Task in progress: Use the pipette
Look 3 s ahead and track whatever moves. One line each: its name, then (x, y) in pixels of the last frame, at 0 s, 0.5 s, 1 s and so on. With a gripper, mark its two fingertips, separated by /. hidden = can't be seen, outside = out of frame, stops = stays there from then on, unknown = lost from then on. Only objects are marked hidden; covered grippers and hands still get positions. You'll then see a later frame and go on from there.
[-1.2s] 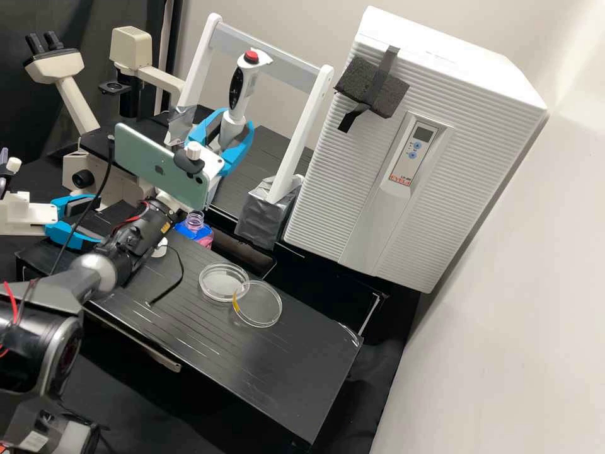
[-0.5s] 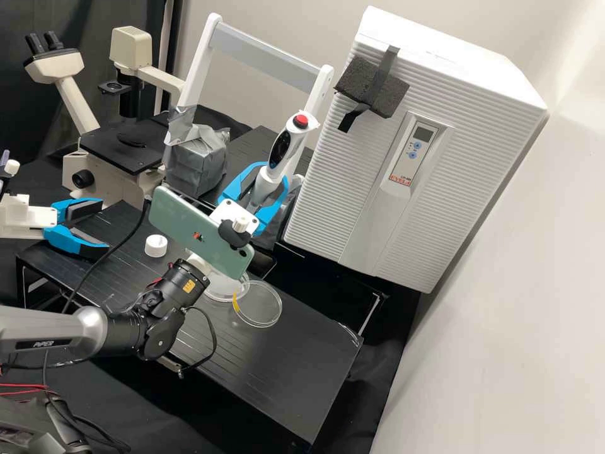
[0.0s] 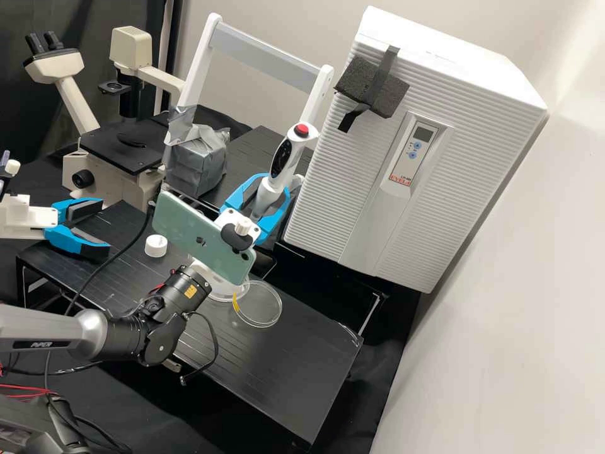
white electronic pipette: (270, 190) (271, 191) (270, 190) (260, 181) (252, 136) (248, 71) (247, 57)
robot's left gripper: (90, 248)/(94, 206) (90, 248)/(94, 207) (84, 242)/(94, 200) (87, 224)/(93, 184) (88, 168)/(81, 133) (92, 158)/(82, 125) (92, 133)/(75, 101)
robot's right gripper: (285, 197)/(266, 183) (286, 197)/(267, 183) (287, 199)/(268, 185) (284, 198)/(264, 184) (263, 152)/(242, 140) (255, 81)/(234, 72) (258, 77)/(238, 68)

